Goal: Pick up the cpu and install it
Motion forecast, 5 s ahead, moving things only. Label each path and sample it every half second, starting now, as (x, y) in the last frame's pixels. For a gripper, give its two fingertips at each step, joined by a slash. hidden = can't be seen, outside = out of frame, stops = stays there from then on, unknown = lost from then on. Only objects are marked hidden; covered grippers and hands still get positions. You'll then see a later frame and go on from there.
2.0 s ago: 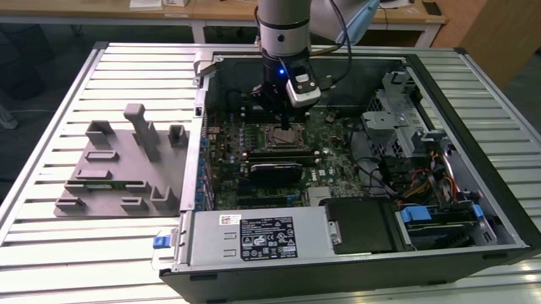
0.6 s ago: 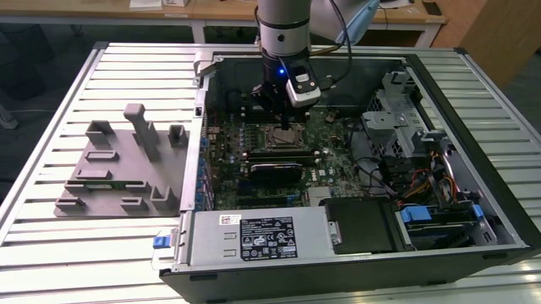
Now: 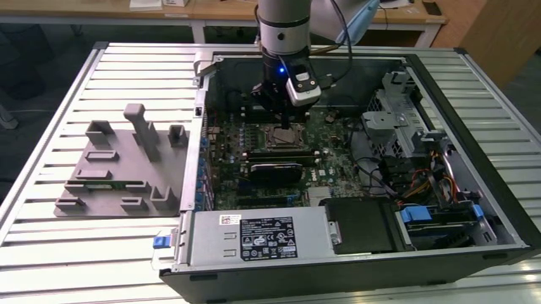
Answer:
gripper: (284, 130)/(284, 130) (284, 129)/(284, 129) (284, 129)/(284, 129) (284, 131)/(284, 131) (285, 134)/(285, 134) (285, 137)/(285, 137) (286, 140)/(285, 140) (286, 142)/(286, 142) stops

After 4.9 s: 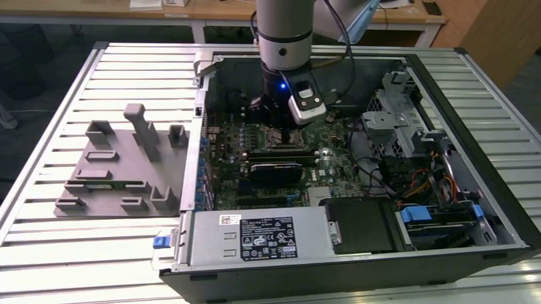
gripper: (284, 144)/(284, 144) (281, 145)/(280, 145) (279, 145)/(278, 145) (278, 145)/(278, 145) (277, 146)/(277, 146) (274, 147)/(274, 147) stops

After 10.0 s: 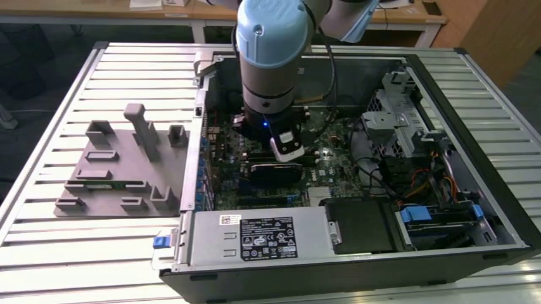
gripper: (265, 149)/(264, 149) (265, 148)/(264, 148) (265, 143)/(265, 143) (266, 138)/(265, 138) (266, 136)/(266, 136) (267, 136)/(266, 136) (268, 141)/(268, 141) (274, 142)/(273, 142) stops

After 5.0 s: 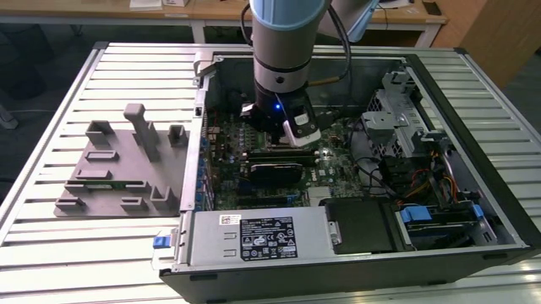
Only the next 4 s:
gripper: (274, 144)/(274, 144) (273, 147)/(273, 147) (271, 149)/(271, 149) (271, 147)/(270, 147) (270, 149)/(270, 149) (269, 150)/(268, 150) stops

